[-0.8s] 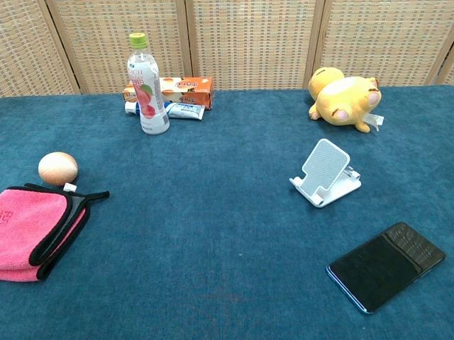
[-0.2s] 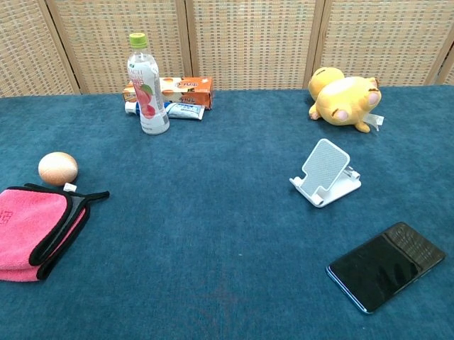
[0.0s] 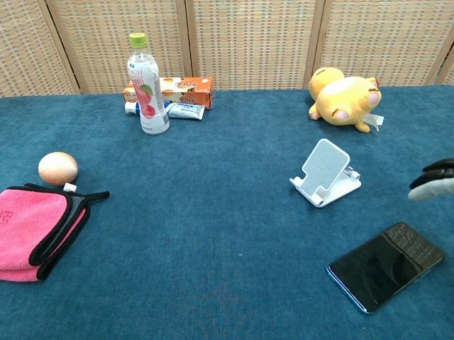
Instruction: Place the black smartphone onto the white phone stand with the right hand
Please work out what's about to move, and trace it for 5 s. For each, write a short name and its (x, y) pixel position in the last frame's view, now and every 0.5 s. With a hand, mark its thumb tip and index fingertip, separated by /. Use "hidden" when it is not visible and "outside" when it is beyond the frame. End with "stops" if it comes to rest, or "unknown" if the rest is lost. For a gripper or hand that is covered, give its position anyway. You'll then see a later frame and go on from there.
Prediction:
black smartphone: (386, 266) (386, 266) (386, 266) (387, 266) (391, 270) (392, 252) (388, 226) (378, 226) (359, 211) (353, 154) (356, 139)
right robot hand: (453, 259)/(411, 195) (453, 288)/(379, 225) (442, 293)/(367, 234) (435, 296)/(361, 239) (433, 297)/(367, 243) (432, 275)/(381, 227) (423, 249)/(382, 204) (412, 251)/(373, 204) (392, 234)/(353, 188) (382, 173)/(345, 136) (386, 154)/(348, 124)

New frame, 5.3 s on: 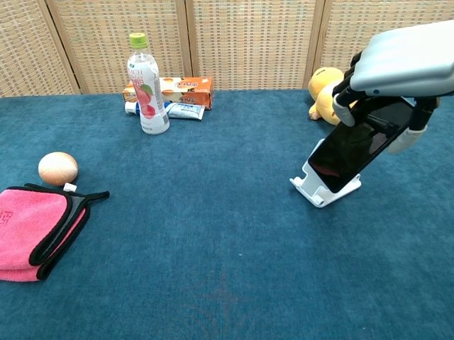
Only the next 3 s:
black smartphone: (358, 137) (348, 142) (337, 148) stops
right robot hand: (389, 150)/(351, 124) (381, 152)/(342, 129) (369, 155)/(331, 135) (367, 160)/(330, 140) (368, 149)/(333, 132) (369, 128)/(336, 115) outside

